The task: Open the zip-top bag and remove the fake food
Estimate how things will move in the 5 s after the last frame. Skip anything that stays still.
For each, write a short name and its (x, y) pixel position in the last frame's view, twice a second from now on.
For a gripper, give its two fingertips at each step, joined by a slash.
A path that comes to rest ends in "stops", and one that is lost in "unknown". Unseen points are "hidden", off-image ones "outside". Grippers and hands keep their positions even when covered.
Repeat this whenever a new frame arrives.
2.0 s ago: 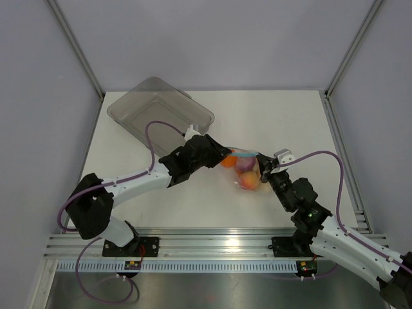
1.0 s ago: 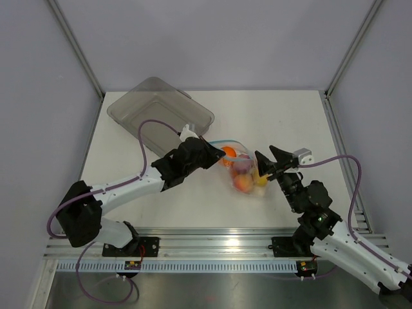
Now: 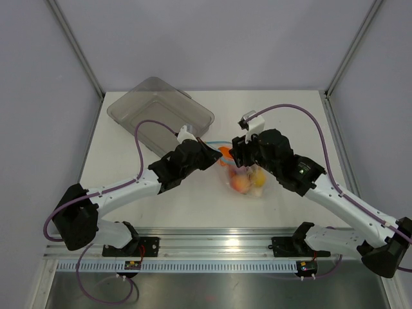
clear zip-top bag of fake food: (242, 168) (241, 167) (240, 162) (241, 158) (250, 153) (253, 151) (249, 154) (248, 155) (246, 156) (245, 159) (244, 161)
purple fake onion: (240, 165) (240, 165) (242, 162) (247, 161) (251, 155) (252, 152) (251, 154) (246, 157) (238, 163) (238, 168) (237, 171)
fake orange: (225, 156) (225, 155) (229, 151) (235, 149) hidden hidden hidden hidden (245, 156) (239, 157) (233, 158)
robot's left gripper: (221, 154)/(221, 154) (220, 154)/(220, 154) (219, 155)/(219, 155) (237, 142)/(237, 142) (251, 138)/(251, 138) (219, 164)/(219, 164) (213, 168)/(226, 168) (203, 159)/(218, 159) (204, 160)/(219, 162) (207, 159)/(221, 162) (212, 164)/(225, 167)
robot's right gripper: (230, 151)/(241, 145) (230, 153)/(236, 149) (244, 141)/(244, 141) (260, 136)/(260, 136) (278, 120)/(278, 120) (242, 146)/(242, 146) (239, 150)/(239, 150) (236, 151)/(236, 151) (229, 152)/(239, 149) (236, 148)/(251, 146) (252, 144)/(262, 144)

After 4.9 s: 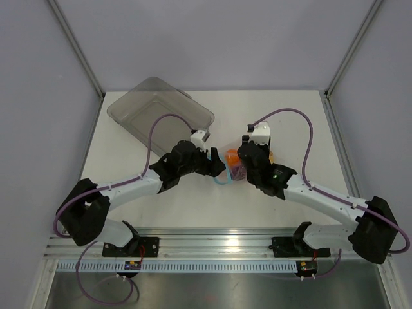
fake orange: (233, 158) (231, 158) (232, 161) (232, 163) (234, 165) (236, 166) (235, 164) (232, 159) (233, 159) (232, 159) (229, 156)
robot's left gripper: (212, 163)/(225, 167) (208, 171)/(222, 172) (218, 172)/(231, 176) (226, 173)/(240, 181) (226, 172)/(244, 182) (227, 171)/(244, 181) (227, 169)/(244, 179) (219, 166)/(236, 173) (225, 169)/(242, 177) (218, 165)/(236, 173) (214, 162)/(233, 170)
robot's right gripper: (249, 144)/(259, 144) (259, 142)/(269, 144) (253, 146)/(262, 147) (249, 147)/(258, 149) (248, 148)/(257, 150) (250, 147)/(261, 149) (252, 153)/(262, 155) (241, 165)/(249, 166) (237, 167)/(244, 168) (241, 163)/(246, 163) (243, 160)/(248, 161)

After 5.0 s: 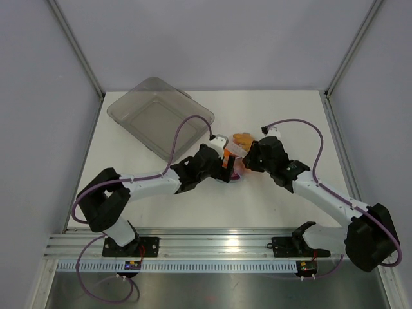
robot's left gripper: (214, 162)/(233, 170) (201, 164)/(220, 168) (203, 164)/(221, 167) (209, 165)/(225, 170) (217, 166)/(233, 174) (219, 167)/(235, 174) (220, 165)/(237, 172) (224, 167)/(240, 173) (228, 168)/(239, 172) (229, 168)/(236, 170) (228, 168)/(242, 175)
robot's right gripper: (244, 160)/(249, 161) (231, 168)/(239, 166) (231, 167)/(234, 166) (234, 162)/(234, 162) (232, 163)/(232, 163) (232, 163)/(232, 163) (231, 162)/(231, 162) (232, 162)/(232, 162) (232, 162)/(232, 162) (236, 162)/(236, 162) (238, 161)/(238, 161)

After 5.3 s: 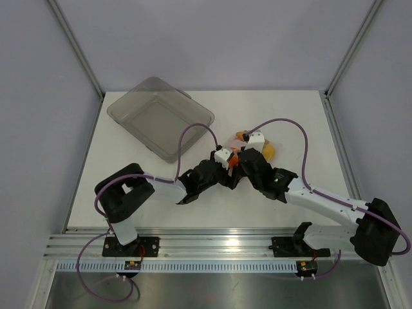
purple fake onion: (239, 171) (239, 171) (239, 171) (239, 171) (239, 170) (239, 170) (238, 169) (236, 167) (230, 167) (215, 159) (190, 142)
fake orange: (233, 158) (234, 156) (233, 158) (234, 158) (235, 158) (235, 159) (235, 160) (237, 162) (239, 166) (241, 169) (243, 170)
robot's left gripper: (229, 165)/(243, 175) (231, 164)/(245, 177) (231, 165)/(245, 179) (232, 164)/(246, 178) (238, 165)/(246, 173) (238, 168)/(246, 176) (234, 166)/(243, 173) (229, 161)/(239, 167) (227, 163)/(236, 167) (210, 155)/(219, 155) (182, 140)/(190, 137)

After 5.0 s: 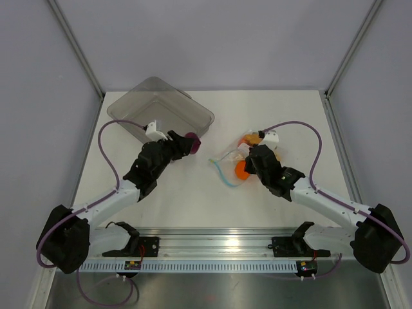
purple fake onion: (191, 143) (166, 133) (165, 137) (163, 147) stops
robot's left gripper: (184, 141)/(192, 138) (159, 134)/(167, 128) (157, 136)/(168, 128) (160, 139)/(171, 131) (187, 148)/(200, 146) (207, 161)/(218, 165) (219, 169)/(230, 175) (227, 164)/(239, 170) (232, 163)/(245, 168) (233, 162)/(248, 168) (233, 163)/(249, 170)

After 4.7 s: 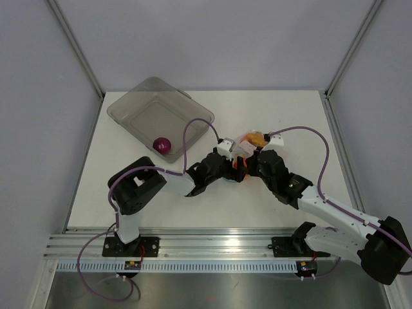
purple fake onion: (162, 145) (162, 145) (162, 145) (162, 145) hidden hidden (162, 145) (157, 141) (153, 137) stops
fake orange: (241, 168) (241, 166) (240, 165) (237, 163) (225, 155) (203, 143) (175, 134) (181, 125) (189, 117) stops
robot's left gripper: (232, 162)/(248, 169) (235, 165)/(248, 170) (233, 162)/(246, 168) (228, 165)/(241, 171) (219, 159)/(230, 162) (194, 145)/(206, 145) (167, 139)/(179, 134) (164, 141)/(179, 134) (187, 150)/(203, 149) (200, 151)/(213, 153) (218, 156)/(226, 160)

